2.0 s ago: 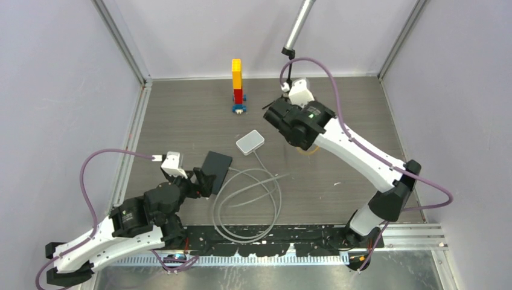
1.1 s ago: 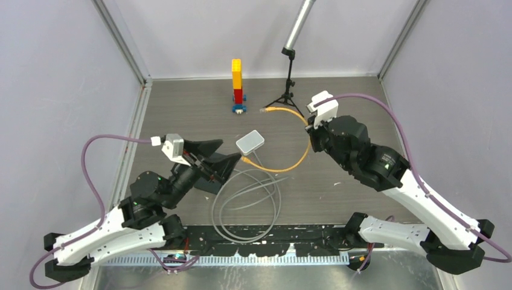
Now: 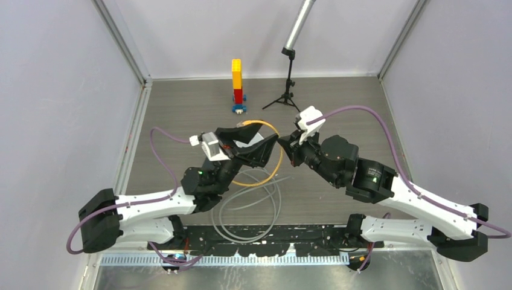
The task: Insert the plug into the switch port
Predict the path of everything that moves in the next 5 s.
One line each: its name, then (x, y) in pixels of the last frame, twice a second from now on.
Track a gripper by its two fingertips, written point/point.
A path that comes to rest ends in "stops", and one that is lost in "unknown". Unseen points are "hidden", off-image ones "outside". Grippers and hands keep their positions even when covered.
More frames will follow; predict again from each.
orange network cable: (263, 157) (263, 160) (261, 164) (252, 184) (249, 202) (254, 203) (257, 206) (256, 205) (252, 194) (260, 170) (263, 168)
robot's left gripper: (263, 121)/(276, 133) (266, 121)/(271, 125) (270, 125)/(270, 125) (268, 169)/(268, 171) (275, 200)/(274, 201) (276, 202)/(276, 204) (275, 212)/(275, 213) (275, 218)/(275, 219) (273, 188)/(269, 206) (260, 158)/(265, 179) (253, 160)/(256, 172)
robot's right gripper: (279, 138)/(279, 138) (277, 142)/(277, 142) (278, 150)/(285, 144) (286, 187)/(292, 160) (264, 205)/(261, 180) (264, 203)/(264, 203) (268, 209)/(264, 192) (268, 209)/(267, 207) (274, 189)/(274, 189) (277, 177)/(277, 177) (282, 176)/(282, 176)

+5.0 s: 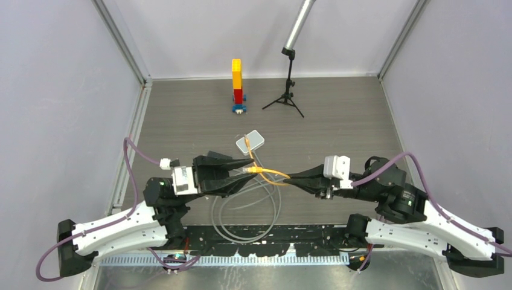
orange network cable: (263, 168) (264, 170) (261, 175) (260, 181) (258, 182) (311, 174) (346, 168) (319, 167) (309, 165) (305, 163) (301, 161)
robot's left gripper: (253, 160)/(256, 172) (257, 163)/(259, 179) (259, 172)/(259, 176) (264, 187)/(263, 192) (268, 189)/(268, 193) (246, 144)/(259, 175) (217, 127)/(235, 131) (226, 125)/(242, 126) (237, 122)/(251, 124) (241, 125)/(252, 127) (243, 127)/(255, 130)
robot's right gripper: (283, 176)/(283, 176) (280, 177)/(280, 177) (278, 186)/(280, 169) (263, 194)/(262, 180) (264, 190)/(264, 190) (294, 138)/(294, 138) (317, 143)/(317, 143) (286, 162)/(286, 162) (274, 158)/(274, 158) (269, 154)/(269, 154) (268, 157)/(268, 157)

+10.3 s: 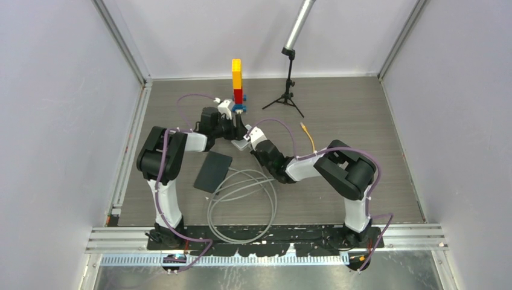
orange network cable: (293, 155) (294, 156) (297, 158) (300, 161) (307, 166) (311, 168) (309, 167) stops
small white network switch: (244, 139) (248, 140) (254, 143) (258, 148) (261, 148) (264, 147) stops
robot's left gripper: (241, 132)/(251, 133) (240, 130)/(250, 132) (251, 136)/(260, 139) (255, 141)/(263, 145) (260, 142)/(268, 146) (263, 141)/(270, 146) stops
robot's right gripper: (261, 149)/(261, 149) (258, 147)/(258, 147) (266, 155)/(266, 155) (274, 160)/(274, 160) (282, 165)/(282, 165) (283, 167)/(283, 167) (279, 165)/(279, 165) (279, 163)/(279, 163) (279, 161)/(279, 161) stops

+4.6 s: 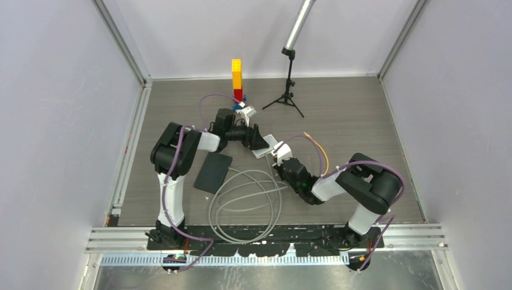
orange network cable: (309, 165) (308, 164) (307, 163) (307, 162) (301, 161) (294, 167) (298, 160) (312, 158) (322, 158) (325, 163) (328, 169)
robot's right gripper: (280, 160)/(280, 160) (277, 159)/(277, 159) (276, 158)/(276, 158) (285, 158)/(285, 158) (293, 159)/(293, 159) (295, 168)/(295, 168) (310, 167)/(310, 167) (330, 162)/(330, 162) (342, 156)/(342, 156) (338, 141)/(338, 141) (302, 145)/(302, 145)

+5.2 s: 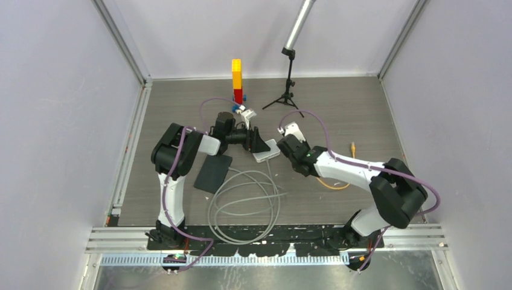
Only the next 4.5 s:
orange network cable: (330, 171) (318, 175) (309, 172) (312, 173) stops
robot's left gripper: (265, 144)/(271, 149) (265, 144)/(271, 149) (265, 145)/(271, 149) (268, 147)/(273, 153) (272, 154)/(277, 160) stops
robot's right gripper: (306, 156)/(306, 156) (284, 167)/(284, 167) (278, 170)/(278, 170) (282, 166)/(282, 166) (283, 172)/(283, 172) (283, 172)/(283, 172) (285, 172)/(285, 172) stops

